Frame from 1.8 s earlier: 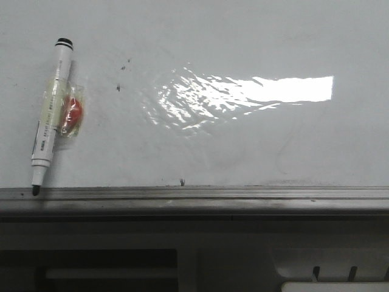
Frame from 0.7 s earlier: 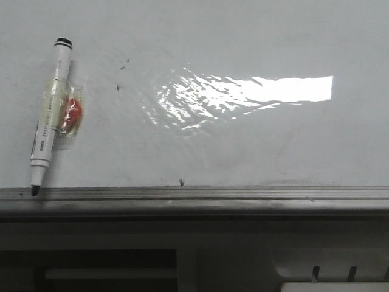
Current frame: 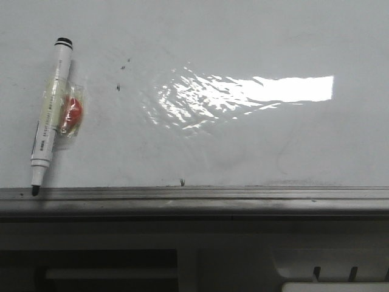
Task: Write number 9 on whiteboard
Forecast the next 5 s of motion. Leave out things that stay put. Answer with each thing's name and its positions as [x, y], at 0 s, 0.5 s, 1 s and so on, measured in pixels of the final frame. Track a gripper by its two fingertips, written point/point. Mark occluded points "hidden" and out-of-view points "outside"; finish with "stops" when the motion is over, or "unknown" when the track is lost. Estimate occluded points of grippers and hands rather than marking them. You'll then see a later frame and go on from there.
white marker with taped red magnet: [53, 113] [53, 113] [53, 113] [53, 113] [53, 113] [64, 110] [89, 87] [132, 66] [169, 50] [167, 46] [200, 31]
left black gripper: outside outside outside outside [46, 133]/[27, 125] [61, 153]/[42, 143] [77, 138]/[60, 127] [107, 132]/[91, 110] [132, 131]/[117, 97] [131, 128]/[115, 95] [24, 1]/[9, 0]

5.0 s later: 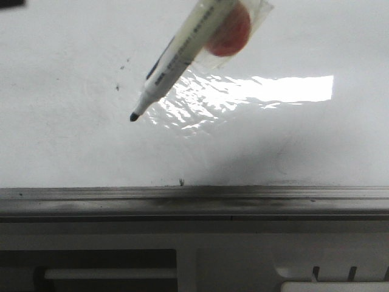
white marker with taped red magnet: [201, 32] [188, 17] [167, 7] [136, 9] [175, 21] [189, 71] [137, 41] [68, 46] [71, 52] [57, 61] [49, 75]
left black gripper: [24, 1]/[9, 0] outside outside outside outside outside outside [76, 89]/[48, 58] [89, 84]/[54, 59] [75, 70]/[44, 57] [64, 82]/[20, 39]
right black gripper: outside outside outside outside outside [189, 28]/[214, 38] [165, 0]/[188, 3] outside [88, 0]/[119, 0] outside outside

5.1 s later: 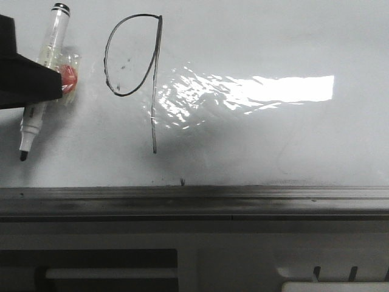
left black gripper: [62, 86]/[15, 35] [64, 80]/[33, 34] [69, 69]/[35, 24] [30, 13]/[7, 4] outside outside outside outside outside outside outside

